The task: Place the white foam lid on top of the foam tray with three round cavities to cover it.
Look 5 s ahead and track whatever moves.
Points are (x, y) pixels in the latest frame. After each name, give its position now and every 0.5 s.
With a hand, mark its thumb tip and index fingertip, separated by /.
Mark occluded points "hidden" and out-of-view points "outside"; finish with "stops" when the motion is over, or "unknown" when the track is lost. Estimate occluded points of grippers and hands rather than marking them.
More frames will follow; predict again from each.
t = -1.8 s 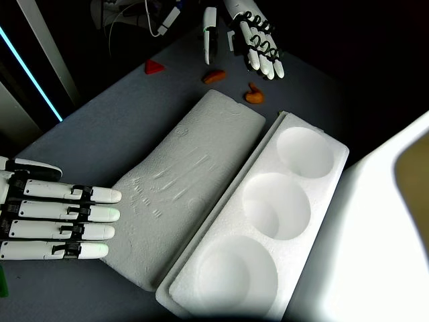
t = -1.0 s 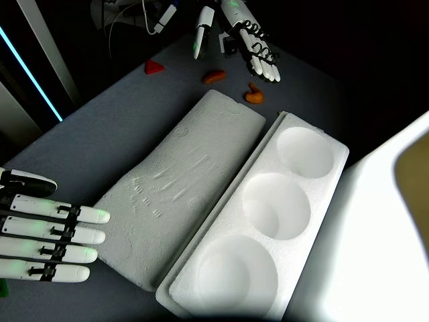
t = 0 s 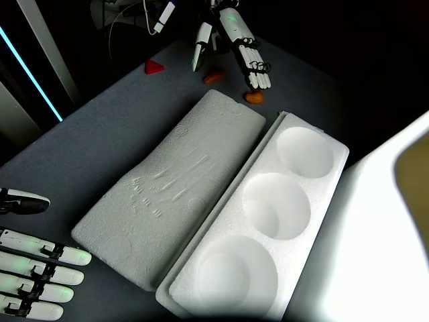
white foam lid: (174, 188) (174, 188) (174, 188) (174, 188) (175, 188) (170, 183) (166, 178) (156, 169) (176, 181) (221, 188) (238, 196)
left robot hand: (49, 203)/(90, 258) (52, 217)/(92, 273) (62, 223)/(100, 282) (75, 225)/(111, 286) (84, 220)/(122, 280) (76, 211)/(113, 272) (67, 202)/(104, 265) (38, 180)/(68, 254) (51, 199)/(82, 289) (95, 219)/(143, 318) (115, 231)/(154, 320)
right robot hand: (194, 71)/(255, 88) (198, 79)/(254, 98) (194, 85)/(252, 105) (193, 89)/(251, 109) (194, 91)/(253, 111) (193, 84)/(251, 102) (192, 76)/(249, 93) (195, 55)/(259, 64) (217, 54)/(292, 49) (247, 63)/(328, 51) (258, 76)/(339, 70)

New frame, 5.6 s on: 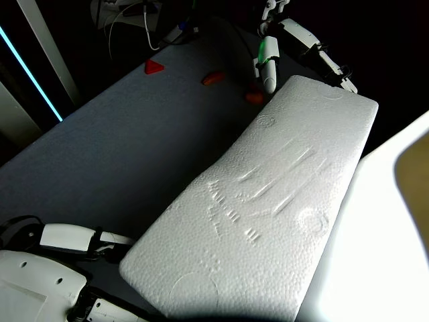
white foam lid: (258, 206) (262, 208) (267, 210) (267, 210) (266, 209) (264, 208) (262, 208) (259, 207) (258, 205) (261, 203) (263, 204)
left robot hand: (139, 246)/(168, 321) (149, 260)/(178, 321) (156, 268)/(185, 321) (157, 267)/(187, 321) (157, 264)/(185, 321) (155, 261)/(183, 321) (151, 259)/(179, 321) (144, 259)/(173, 321) (142, 258)/(170, 321) (138, 253)/(167, 321) (137, 254)/(166, 321)
right robot hand: (271, 93)/(353, 94) (269, 96)/(352, 99) (267, 98)/(351, 101) (266, 100)/(351, 101) (261, 101)/(337, 96) (258, 104)/(325, 93) (258, 105)/(322, 93) (259, 106)/(322, 93) (258, 105)/(322, 92) (261, 99)/(324, 83) (262, 98)/(326, 80)

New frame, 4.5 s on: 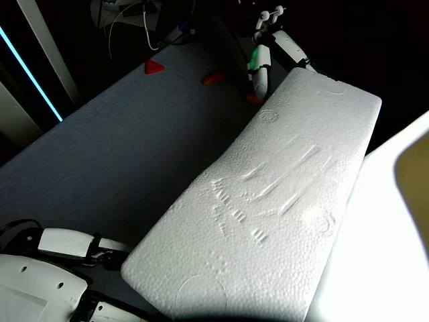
white foam lid: (261, 203) (264, 205) (269, 214) (268, 214) (266, 208) (275, 200) (274, 203) (275, 208) (279, 210) (283, 211) (283, 214)
left robot hand: (137, 253)/(167, 321) (138, 257)/(166, 321) (144, 273)/(169, 321) (146, 274)/(171, 321) (144, 268)/(170, 321) (147, 262)/(174, 321) (149, 266)/(176, 321) (155, 271)/(183, 321) (162, 271)/(190, 321) (166, 270)/(196, 321) (168, 273)/(198, 321)
right robot hand: (261, 99)/(324, 82) (262, 99)/(326, 82) (261, 108)/(325, 92) (258, 108)/(322, 94) (257, 102)/(323, 88) (268, 91)/(332, 71) (268, 93)/(334, 73) (268, 99)/(334, 82) (269, 104)/(336, 89) (272, 105)/(339, 91) (271, 108)/(338, 94)

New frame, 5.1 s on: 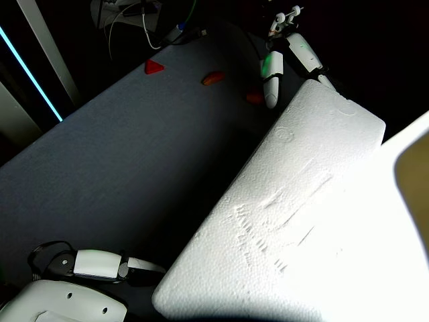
white foam lid: (284, 215) (284, 215) (282, 213) (270, 212) (270, 212) (275, 213) stops
left robot hand: (168, 274)/(198, 321) (168, 273)/(199, 321) (163, 270)/(196, 321) (156, 266)/(185, 321) (146, 270)/(176, 321) (129, 279)/(152, 321) (111, 281)/(142, 321) (91, 247)/(152, 304) (62, 182)/(120, 216) (62, 139)/(123, 157) (74, 132)/(135, 149)
right robot hand: (271, 108)/(338, 95) (271, 108)/(337, 95) (267, 109)/(332, 96) (261, 108)/(326, 96) (261, 109)/(325, 96) (262, 107)/(325, 94) (265, 97)/(328, 90) (256, 74)/(326, 80) (231, 48)/(301, 49) (199, 44)/(266, 52) (182, 55)/(245, 72)

